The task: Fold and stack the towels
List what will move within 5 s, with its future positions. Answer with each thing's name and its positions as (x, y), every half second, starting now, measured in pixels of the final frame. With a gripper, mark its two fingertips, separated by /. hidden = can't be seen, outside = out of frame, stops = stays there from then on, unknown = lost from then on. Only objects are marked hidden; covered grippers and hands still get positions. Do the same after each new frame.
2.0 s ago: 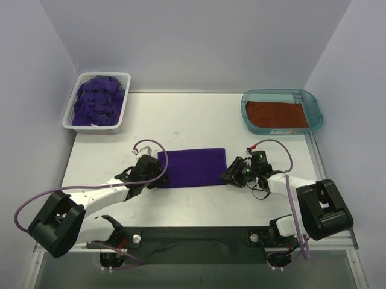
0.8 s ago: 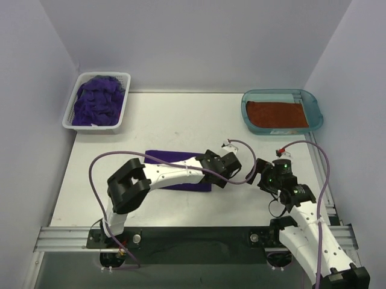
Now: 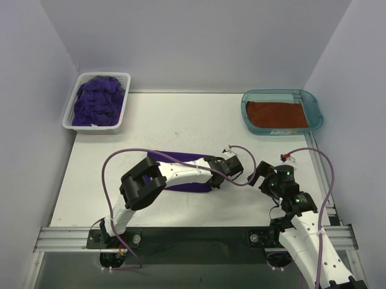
folded purple towel: (177, 172) (176, 172) (176, 172) (178, 172) (181, 172) (184, 172) (189, 171) (207, 155) (236, 117) (246, 113) (256, 109)
robot's left gripper: (209, 180)/(210, 181) (204, 182)/(205, 183) (205, 180)/(206, 180) (201, 174)/(202, 174) (208, 176)/(209, 176) (212, 175)/(213, 175) (204, 172)/(221, 176) (145, 145)/(164, 141) (124, 158)/(144, 154) (125, 162)/(144, 158) (126, 164)/(145, 161)
robot's right gripper: (247, 178)/(265, 184) (233, 176)/(246, 185) (215, 167)/(224, 178) (204, 161)/(210, 172) (207, 163)/(213, 175) (205, 169)/(208, 174) (212, 172)/(212, 172) (222, 141)/(222, 141) (248, 100)/(248, 100) (270, 95)/(271, 95) (276, 96)/(277, 96)

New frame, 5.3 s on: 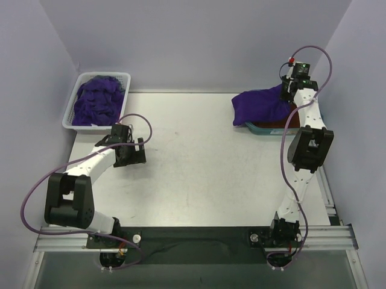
folded purple towel: (262, 107) (265, 106) (267, 106) (271, 109) (274, 112) stops
robot's right gripper: (282, 96)/(282, 96) (287, 95)/(287, 95) (288, 95)/(289, 95) (291, 95)/(291, 95) (287, 100)/(301, 101) (290, 100)/(305, 102) (281, 105)/(296, 106) (279, 108)/(292, 108) (283, 108)/(297, 107) (288, 112)/(299, 111) (300, 114)/(310, 115)

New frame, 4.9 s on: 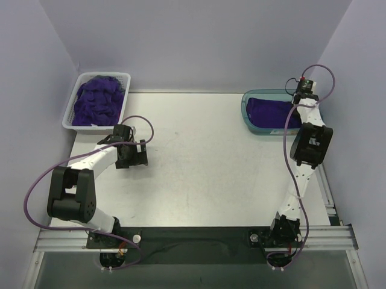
robot's right gripper: (297, 113)/(306, 114) (306, 101)/(316, 104) (290, 101)/(296, 103) (282, 105)/(288, 108) (290, 117)/(299, 121) (301, 113)/(311, 117) (292, 97)/(301, 101) (294, 107)/(303, 111) (294, 108)/(306, 111) (265, 102)/(276, 102) (249, 113)/(259, 110)

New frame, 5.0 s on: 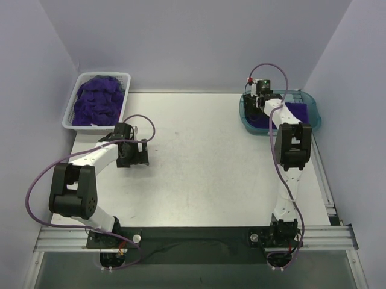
robot's left gripper: (130, 167)/(149, 163) (130, 166)/(149, 163) (131, 166)/(149, 163) (131, 166)/(149, 163) (131, 166)/(149, 163) (131, 166)/(150, 163) (132, 162)/(150, 159) (122, 154)/(142, 150) (117, 156)/(137, 151) (99, 119)/(118, 109) (84, 117)/(96, 105)
robot's right gripper: (248, 114)/(258, 111) (246, 116)/(252, 115) (248, 114)/(257, 114) (253, 114)/(257, 114) (251, 114)/(256, 113) (244, 116)/(249, 115) (253, 96)/(270, 94) (275, 128)/(299, 132) (266, 168)/(289, 169) stops

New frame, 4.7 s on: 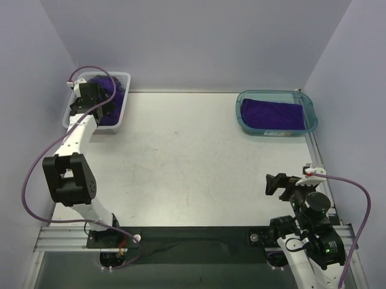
crumpled purple towel: (98, 102) (98, 102) (98, 102) (98, 102) (98, 102) (98, 102) (95, 101) (93, 92) (99, 95) (102, 101) (97, 102)
robot's left gripper: (92, 119)/(109, 108) (84, 113)/(92, 104) (90, 113)/(92, 111) (83, 113)/(85, 111) (71, 111)/(77, 104) (72, 112)/(75, 109) (65, 97)/(65, 97) (38, 53)/(38, 53) (63, 77)/(63, 77) (98, 92)/(116, 86) (121, 104)/(136, 103)

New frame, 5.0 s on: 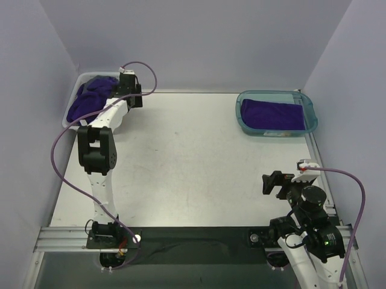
crumpled purple towel: (96, 102) (97, 102) (105, 98) (137, 136) (169, 175) (168, 182) (167, 184) (167, 184) (167, 184) (168, 177) (167, 176)
robot's left gripper: (121, 104)/(136, 103) (119, 95)/(123, 95) (117, 68)/(120, 67) (161, 58)/(164, 57) (146, 187)/(153, 185) (151, 167)/(168, 166) (200, 143)/(214, 147) (208, 139)/(218, 142) (207, 137)/(208, 137) (200, 125)/(200, 125) (140, 163)/(140, 163)
robot's right gripper: (262, 171)/(285, 170) (262, 171)/(285, 170) (262, 171)/(285, 170) (261, 172)/(283, 170) (242, 171)/(260, 168) (232, 169)/(246, 170) (238, 174)/(254, 175) (238, 181)/(254, 182) (238, 182)/(253, 183) (232, 178)/(246, 179) (209, 169)/(222, 166)

